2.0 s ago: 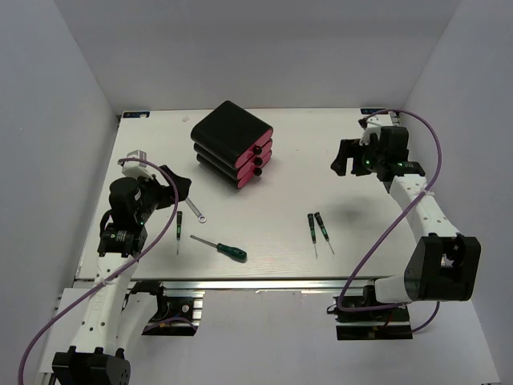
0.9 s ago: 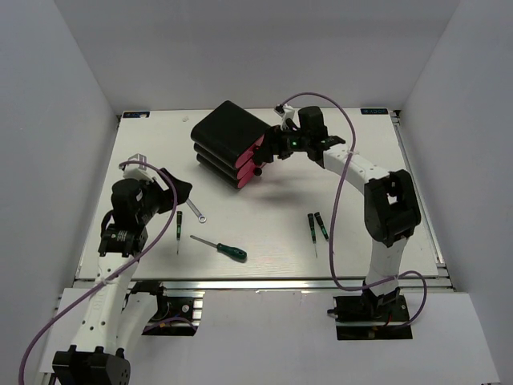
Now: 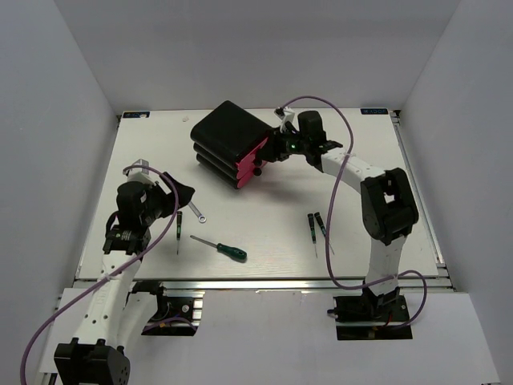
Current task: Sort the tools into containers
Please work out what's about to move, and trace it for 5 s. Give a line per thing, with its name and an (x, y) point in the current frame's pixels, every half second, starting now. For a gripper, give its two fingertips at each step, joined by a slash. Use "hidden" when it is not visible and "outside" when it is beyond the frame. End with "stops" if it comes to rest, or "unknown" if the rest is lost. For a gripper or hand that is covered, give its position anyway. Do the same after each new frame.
silver wrench: (189, 202) (189, 202) (189, 202) (190, 202) (192, 200) (194, 197) (204, 192) (205, 192) (204, 193) (198, 198) (196, 199)
pink drawer with black knob: (238, 136) (253, 150) (260, 156) stops
robot's left gripper: (175, 198)/(192, 189) (178, 199)/(194, 188) (183, 198)/(196, 189) (184, 200)/(197, 193) (187, 199)/(195, 196) (193, 195)/(193, 195) (195, 200)/(195, 200) (202, 196)/(208, 194) (202, 191)/(207, 189) (194, 202)/(198, 200) (194, 198)/(199, 197)
robot's right gripper: (257, 156)/(262, 154) (276, 173)/(281, 171) (281, 181)/(286, 179) (281, 182)/(293, 177) (288, 182)/(301, 176) (292, 182)/(305, 176) (292, 185)/(306, 179) stops

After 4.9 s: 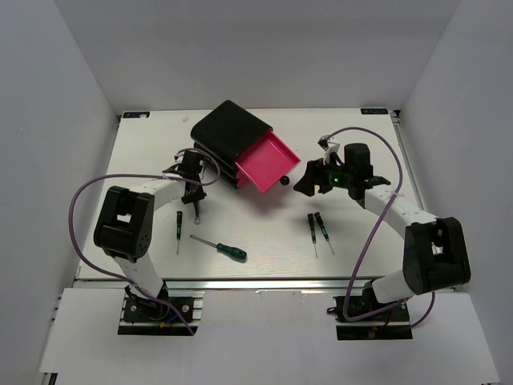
silver wrench: (195, 201) (198, 197) (197, 211) (198, 218) (200, 217) (199, 217) (200, 217) (200, 217) (197, 218) (199, 211) (201, 209)
robot's left gripper: (193, 202)/(197, 200) (197, 196)/(199, 195) (196, 206)/(197, 206) (195, 216)/(197, 215) (197, 206)/(197, 206) (193, 215)/(200, 213) (197, 214)/(201, 213) (198, 213)/(200, 212) (196, 215)/(198, 214) (197, 207)/(199, 206) (199, 201)/(202, 200)

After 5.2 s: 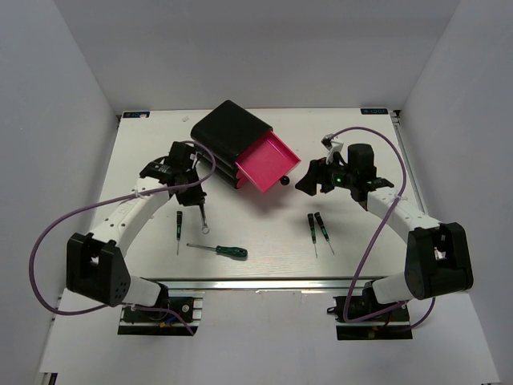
silver wrench: (202, 208) (206, 203) (218, 192) (239, 177) (258, 159) (265, 156) (265, 161) (265, 165) (265, 164) (261, 158) (254, 150)
black drawer cabinet: (232, 144) (232, 144) (232, 144) (232, 144) (232, 144) (232, 144) (232, 144) (232, 144) (231, 143) (226, 141) (217, 137)
pink drawer with black knob: (261, 157) (261, 157) (261, 157) (261, 157) (261, 157) (261, 157) (261, 157) (261, 157) (261, 156) (258, 151) (250, 143)
pink drawer with black knob: (236, 145) (236, 145) (236, 145) (236, 145) (236, 145) (236, 145) (236, 145) (236, 145) (235, 145) (230, 143) (221, 139)
robot's left gripper: (200, 202)/(202, 201) (205, 197)/(207, 196) (217, 186)/(219, 185) (240, 171)/(243, 170) (259, 153)/(261, 153) (266, 152)/(268, 151) (264, 154)/(271, 154) (268, 139)/(268, 139) (214, 180)/(223, 178) (206, 199)/(218, 195) (205, 197)/(218, 192)
robot's right gripper: (296, 185)/(310, 179) (296, 185)/(310, 179) (297, 188)/(310, 182) (297, 188)/(310, 182) (296, 188)/(310, 183) (296, 187)/(310, 182) (296, 187)/(310, 181) (296, 187)/(309, 181) (293, 177)/(296, 175) (283, 152)/(285, 152) (265, 143)/(275, 140)

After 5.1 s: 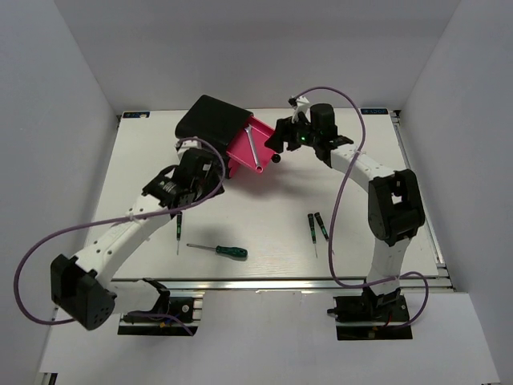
black drawer cabinet: (216, 136) (216, 136) (216, 136) (216, 136) (220, 137) (225, 138) (229, 140) stops
pink drawer with black knob: (249, 142) (249, 142) (249, 142) (249, 142) (244, 138) (238, 135) (233, 131) stops
pink drawer with black knob: (220, 139) (220, 139) (220, 139) (220, 139) (224, 140) (229, 141) (233, 142) (234, 142) (234, 142) (245, 147) (260, 154)
robot's left gripper: (206, 190)/(220, 185) (175, 128)/(192, 118) (181, 114)/(199, 106) (188, 114)/(205, 109) (190, 114)/(206, 111) (200, 115)/(215, 113) (208, 118)/(223, 116) stops
robot's right gripper: (266, 143)/(279, 137) (285, 156)/(295, 143) (282, 166)/(292, 153) (272, 162)/(281, 149) (269, 160)/(275, 151) (254, 150)/(260, 139) (252, 147)/(260, 135) (263, 153)/(272, 139) (256, 157)/(264, 144) (263, 157)/(266, 152) (282, 170)/(286, 164)

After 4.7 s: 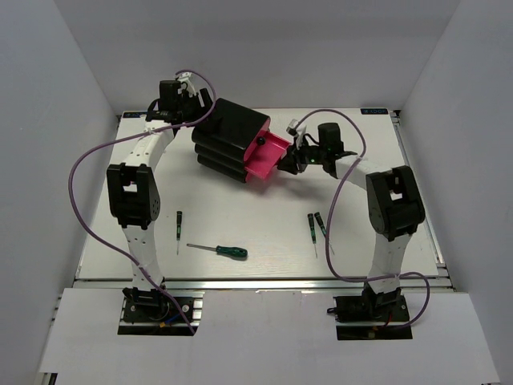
large green screwdriver: (220, 250) (220, 250) (220, 250) (220, 250) (220, 250) (222, 248) (241, 213) (278, 177) (288, 159) (281, 154) (270, 157)
robot's left gripper: (207, 120)/(222, 116) (205, 120)/(220, 116) (187, 125)/(204, 118) (162, 171)/(174, 164) (153, 211)/(168, 199) (151, 217)/(166, 205) (153, 220)/(167, 208) (158, 215)/(172, 203) stops
robot's right gripper: (278, 166)/(281, 161) (283, 173)/(290, 162) (291, 184)/(300, 164) (254, 261)/(249, 245) (229, 257)/(229, 241) (230, 252)/(232, 244) (252, 219)/(256, 212) (287, 187)/(293, 183) (292, 169)/(300, 169) (281, 162)/(288, 163) (269, 170)/(276, 171)

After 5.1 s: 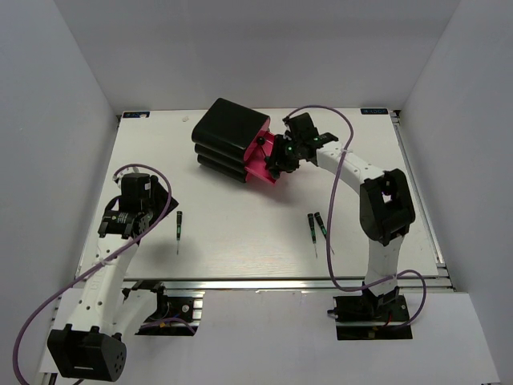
large green screwdriver: (267, 159) (267, 148) (270, 160) (271, 160) (270, 159) (263, 157) (246, 149) hidden hidden hidden hidden
pink drawer with black knob: (263, 156) (263, 156) (266, 157) (267, 157) (266, 157) (259, 153) (244, 146) (235, 142) stops
robot's left gripper: (161, 213)/(175, 201) (160, 212)/(175, 200) (181, 177)/(186, 174) (202, 129)/(217, 124) (196, 107)/(215, 104) (205, 115)/(220, 113) stops
robot's right gripper: (267, 168)/(274, 169) (262, 158)/(271, 159) (274, 159)/(274, 159) (309, 175)/(309, 175) (299, 173)/(299, 173) (288, 163)/(288, 163) (270, 152)/(270, 152) (260, 152)/(260, 152) (261, 150)/(263, 150) (261, 159)/(267, 157) (258, 161)/(264, 159)

